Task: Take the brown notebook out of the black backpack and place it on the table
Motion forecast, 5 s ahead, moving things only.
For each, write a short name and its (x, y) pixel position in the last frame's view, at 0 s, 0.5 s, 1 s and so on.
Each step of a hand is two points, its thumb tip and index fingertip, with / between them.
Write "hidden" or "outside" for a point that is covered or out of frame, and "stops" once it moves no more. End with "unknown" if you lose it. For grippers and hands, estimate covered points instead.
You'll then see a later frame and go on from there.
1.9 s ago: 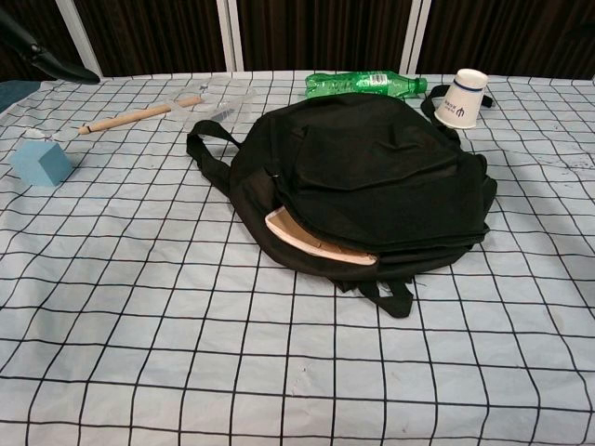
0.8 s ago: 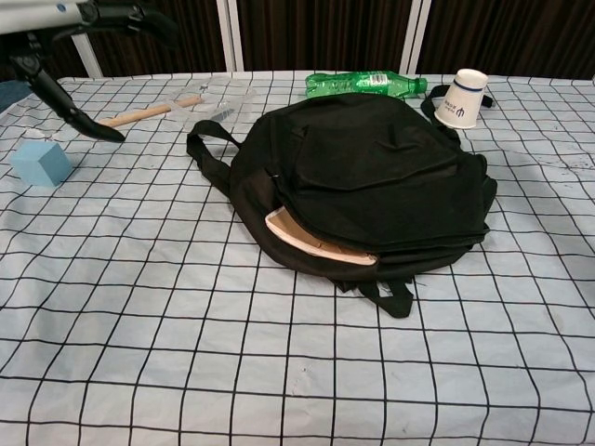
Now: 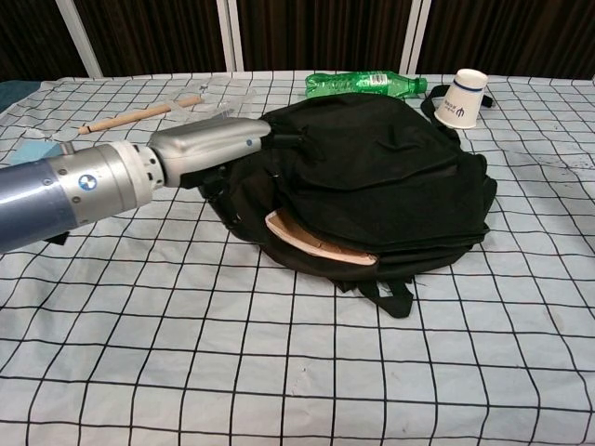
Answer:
black backpack: (356, 187) (356, 187) (356, 187) (356, 187) (356, 187) (356, 186) (355, 178) (349, 177) stops
left robot hand: (268, 241)/(322, 159) (301, 251)/(360, 184) (318, 229)/(352, 196) (318, 217)/(350, 198) (312, 199)/(342, 172) (284, 173)/(311, 146) (266, 157)/(286, 129) (264, 154)/(278, 124) (270, 149)/(280, 121) (277, 144)/(286, 117) (278, 141)/(287, 114)
right robot hand: outside outside outside outside outside outside outside (539, 191)/(472, 93) (473, 209)/(405, 122) (426, 233)/(364, 151) (400, 245)/(340, 166)

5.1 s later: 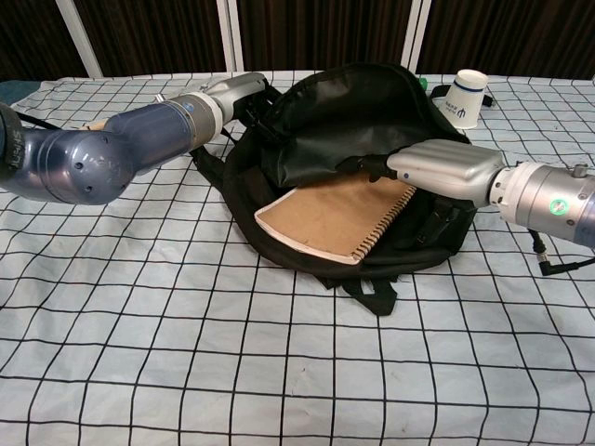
brown spiral notebook: (340, 206) (340, 206) (337, 206) (331, 199) (337, 185) (372, 142) (460, 48) (566, 10) (555, 17) (496, 64) (433, 154)
left robot hand: (278, 140)/(287, 113) (278, 136)/(287, 109) (276, 133)/(285, 107) (280, 137)/(290, 111) (280, 134)/(291, 109) (263, 138)/(278, 111) (269, 154)/(287, 125) (271, 172)/(304, 126) (223, 168)/(272, 103) (143, 115)/(192, 48) (115, 80)/(154, 12)
right robot hand: (395, 246)/(336, 168) (377, 244)/(322, 181) (364, 240)/(311, 196) (353, 221)/(334, 202) (349, 196)/(340, 165) (382, 143)/(395, 104) (502, 0)/(502, 0) outside outside (505, 53)/(498, 38) (418, 178)/(396, 127)

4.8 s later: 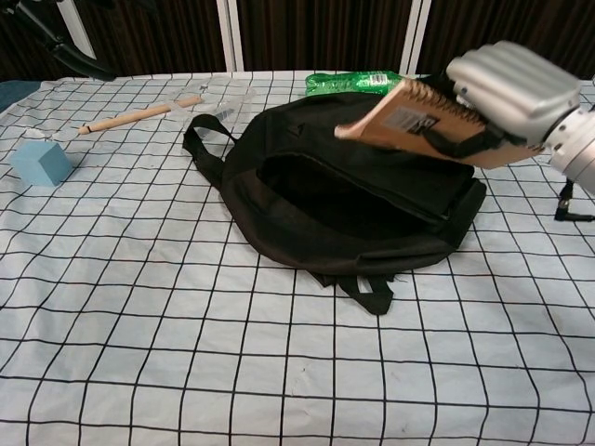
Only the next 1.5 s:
brown spiral notebook: (444, 128) (416, 193) (414, 206) (415, 206)
left robot hand: (115, 78)/(156, 9) (115, 82)/(150, 15) (79, 84)/(115, 3) outside
right robot hand: (425, 132)/(409, 96) (409, 247)/(377, 173) (552, 169)/(517, 78) outside

